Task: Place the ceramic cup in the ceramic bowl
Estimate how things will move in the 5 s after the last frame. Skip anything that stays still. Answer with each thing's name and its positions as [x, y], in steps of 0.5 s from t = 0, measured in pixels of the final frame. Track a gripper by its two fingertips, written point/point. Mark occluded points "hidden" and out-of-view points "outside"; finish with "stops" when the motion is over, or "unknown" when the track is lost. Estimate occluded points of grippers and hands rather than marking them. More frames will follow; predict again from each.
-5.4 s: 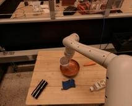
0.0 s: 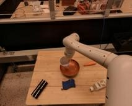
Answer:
white ceramic cup: [65, 62] [65, 62] [66, 63] [67, 64] [68, 63] [70, 64] stops
robot's right gripper: [69, 62]/[68, 63] [69, 62]/[68, 63] [70, 64]/[69, 64] [73, 64]/[69, 67] [76, 60]/[67, 66] [77, 60]/[68, 66] [83, 58]/[72, 62] [84, 58]/[72, 61] stops

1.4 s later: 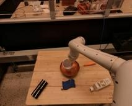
white ceramic cup: [67, 65] [68, 63] [70, 64] stops
robot's right gripper: [73, 65]/[70, 67] [75, 61]/[68, 67] [77, 60]/[67, 66] [82, 58]/[71, 63] [84, 58]/[73, 61] stops

